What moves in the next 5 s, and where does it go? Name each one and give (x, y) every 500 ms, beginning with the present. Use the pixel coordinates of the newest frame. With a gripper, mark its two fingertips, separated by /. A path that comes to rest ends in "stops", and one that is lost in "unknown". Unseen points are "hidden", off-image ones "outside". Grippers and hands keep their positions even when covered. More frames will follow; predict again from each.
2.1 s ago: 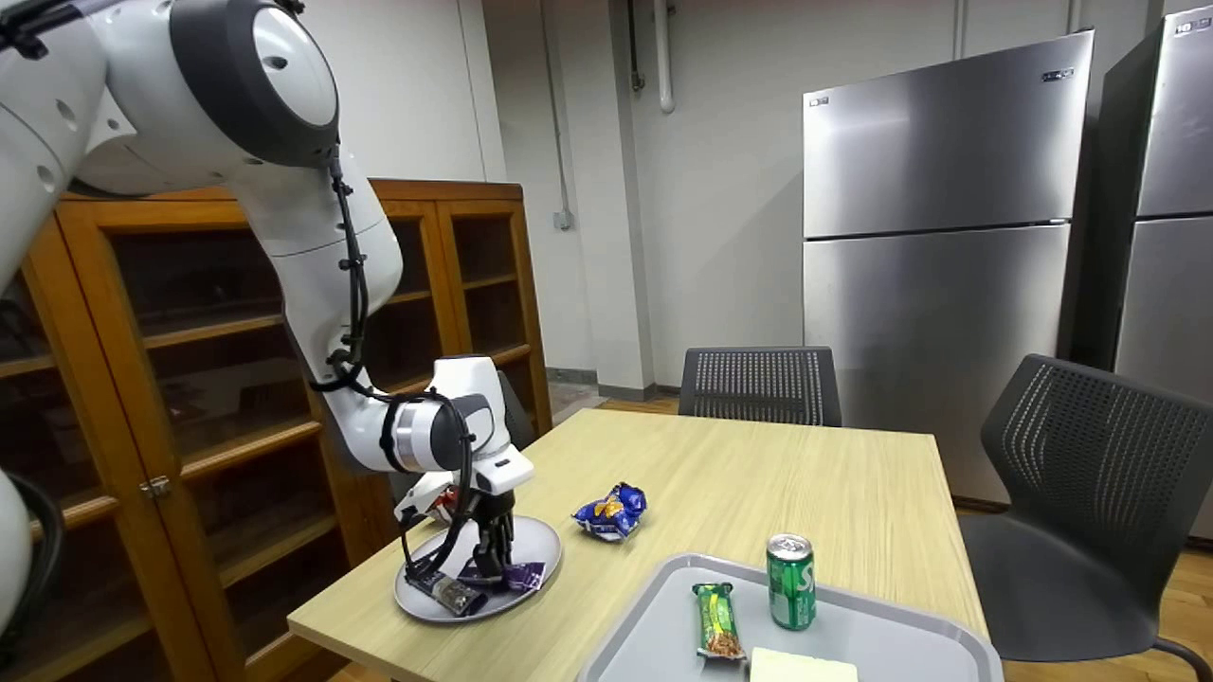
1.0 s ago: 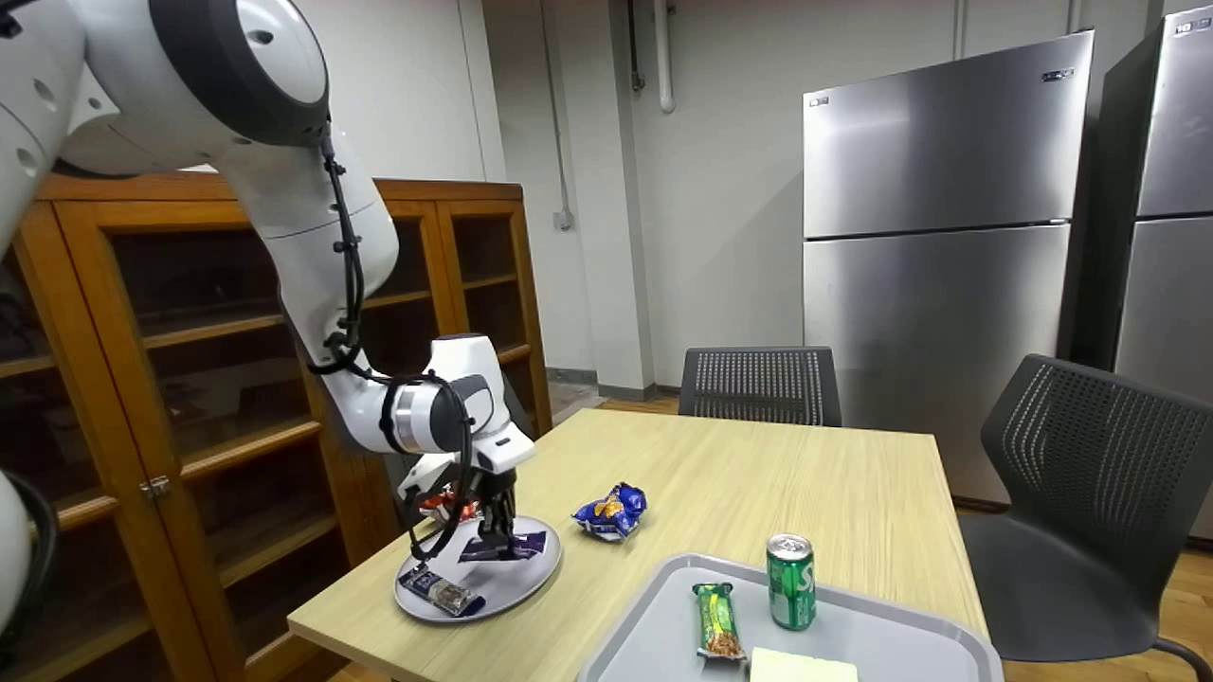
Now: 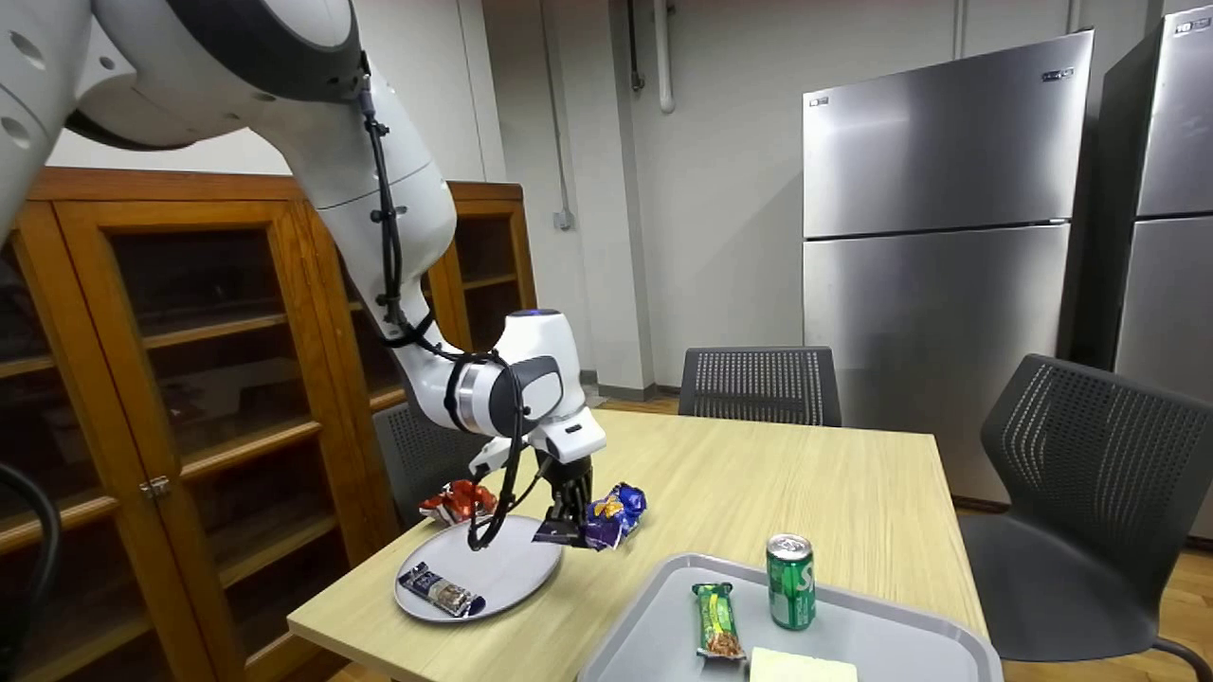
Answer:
purple snack bar: (576, 534) (594, 552) (601, 563) stops
gripper: (580, 544)/(582, 537) (595, 561)/(599, 555) (603, 573)/(608, 566) (605, 577)/(610, 570) (601, 576)/(608, 567) (582, 582)/(609, 551) (559, 560)/(588, 520) (524, 555)/(547, 514) (493, 558)/(516, 518) (484, 560)/(506, 520) (479, 560)/(502, 520)

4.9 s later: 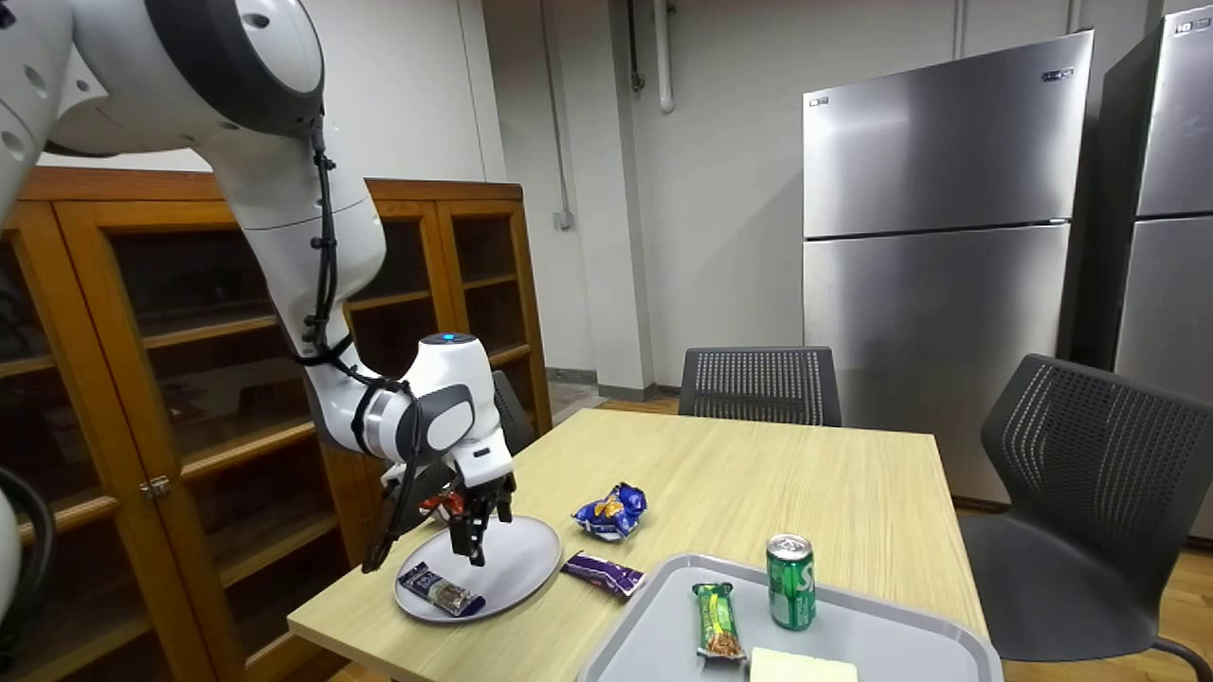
dark blue nut bar: (442, 591) (442, 591) (442, 591) (442, 591) (442, 591) (442, 591) (442, 591) (442, 591) (449, 583) (448, 568) (444, 555)
gripper: (482, 560)/(505, 520) (456, 560)/(486, 521) (439, 577)/(477, 538) (422, 587)/(462, 548) (417, 589)/(458, 551) (422, 592)/(463, 553) (425, 597)/(465, 558) (428, 598)/(467, 560) (444, 590)/(459, 574) (446, 576)/(456, 566) (442, 558)/(452, 547)

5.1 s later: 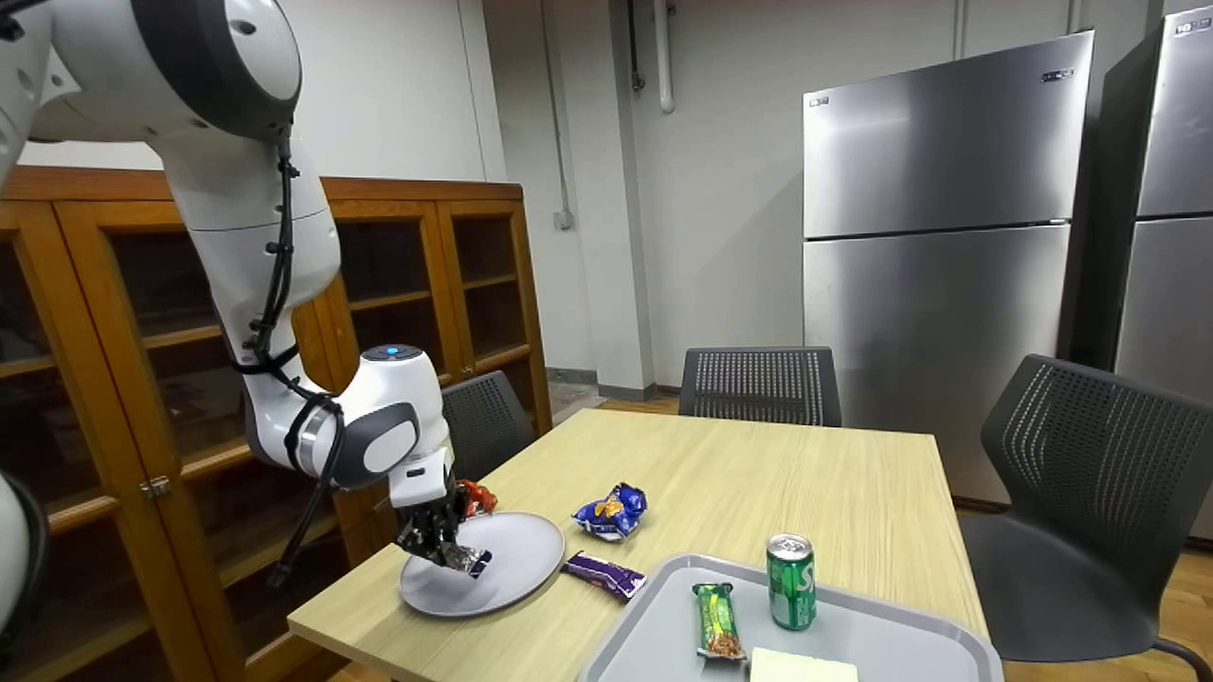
dark blue nut bar: (443, 553) (470, 557) (515, 566) (539, 585) (545, 606) (548, 611) stops
gripper: (442, 558)/(452, 548) (466, 564)/(475, 552) (512, 573)/(519, 560) (538, 596)/(543, 583) (543, 619)/(546, 606) (548, 620)/(550, 607) (548, 619)/(549, 606) (551, 624)/(553, 597) (536, 614)/(551, 569) (534, 603)/(554, 558) (534, 603)/(554, 558)

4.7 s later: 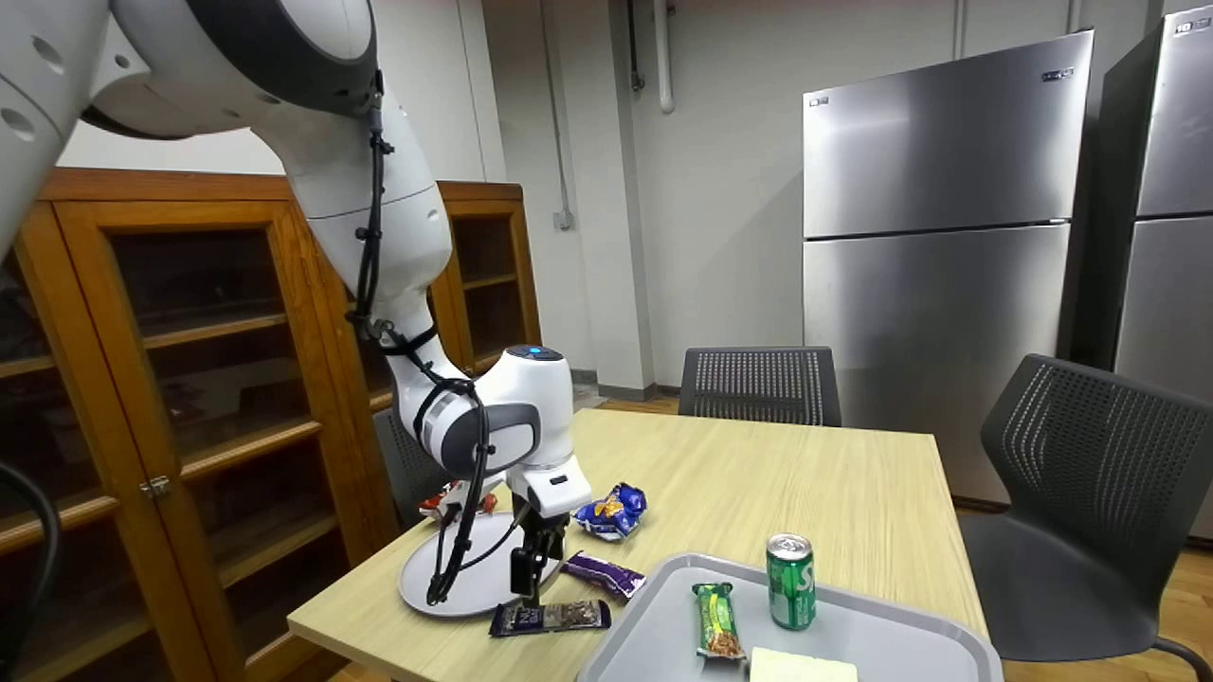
gripper: (534, 603)/(554, 558) (534, 603)/(554, 558) (544, 601)/(563, 556) (600, 580)/(614, 534) (663, 566)/(673, 519) (700, 554)/(710, 509) (742, 551)/(752, 507) (766, 562)/(775, 519) (777, 579)/(786, 535) (779, 583)/(787, 539) (786, 586)/(794, 542)

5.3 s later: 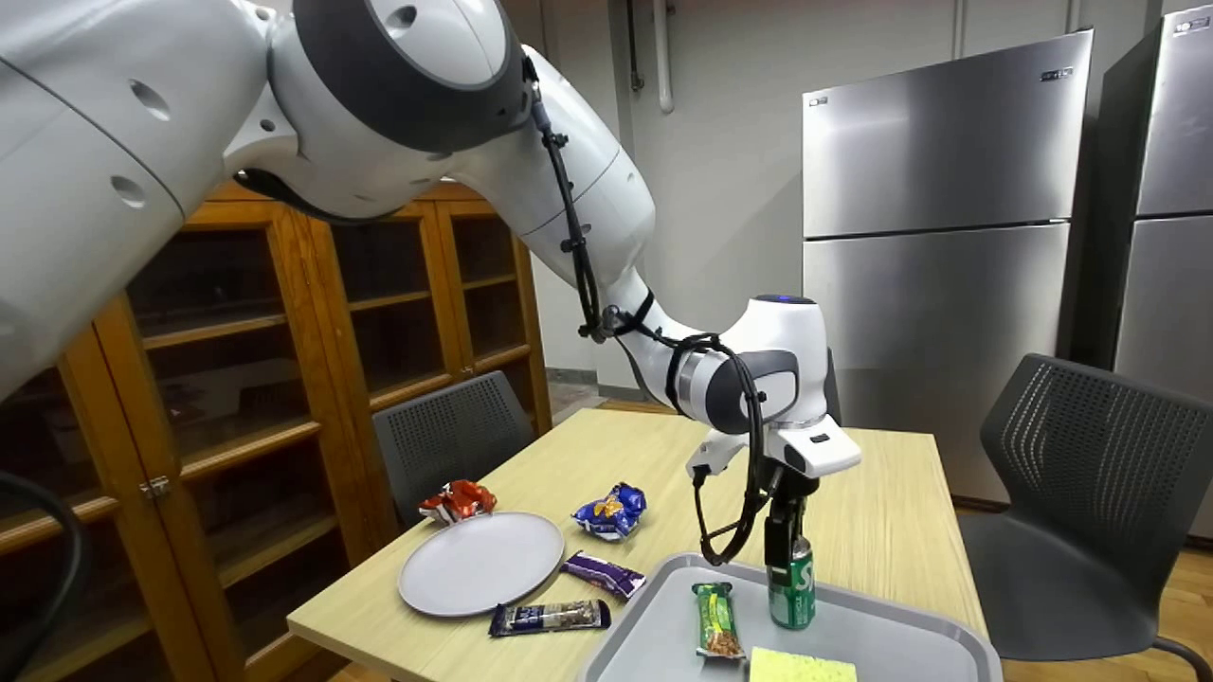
green soda can: (790, 582) (789, 576) (789, 571) (761, 546) (703, 530) (632, 520) (580, 517) (541, 514) (508, 512) (486, 517) (480, 530)
gripper: (786, 587)/(794, 543) (788, 584)/(793, 554) (784, 581)/(790, 551) (761, 552)/(766, 524) (699, 532)/(704, 505) (629, 525)/(633, 500) (579, 522)/(580, 498) (540, 518)/(537, 496) (509, 514)/(505, 493) (486, 516)/(478, 497) (483, 532)/(475, 512)

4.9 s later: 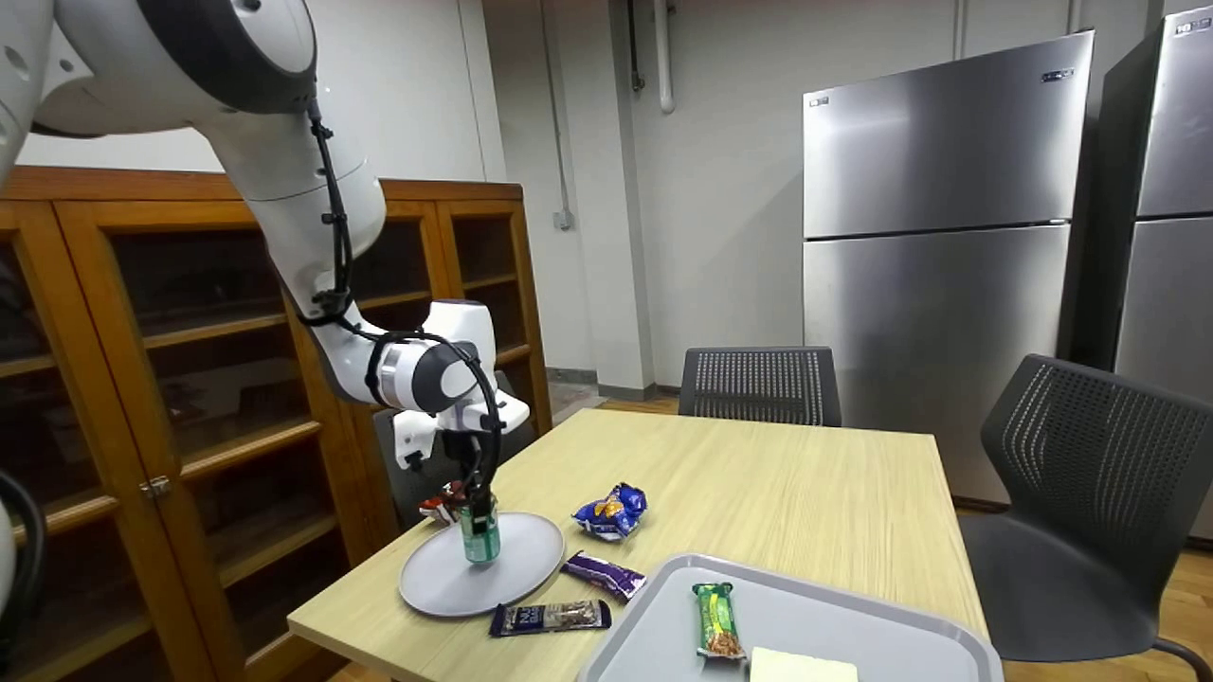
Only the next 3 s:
gripper: (482, 528)/(473, 508) (485, 537)/(476, 517) (484, 524)/(469, 495) (478, 490)/(460, 462) (480, 485)/(456, 455) (493, 497)/(460, 467) (520, 523)/(477, 500)

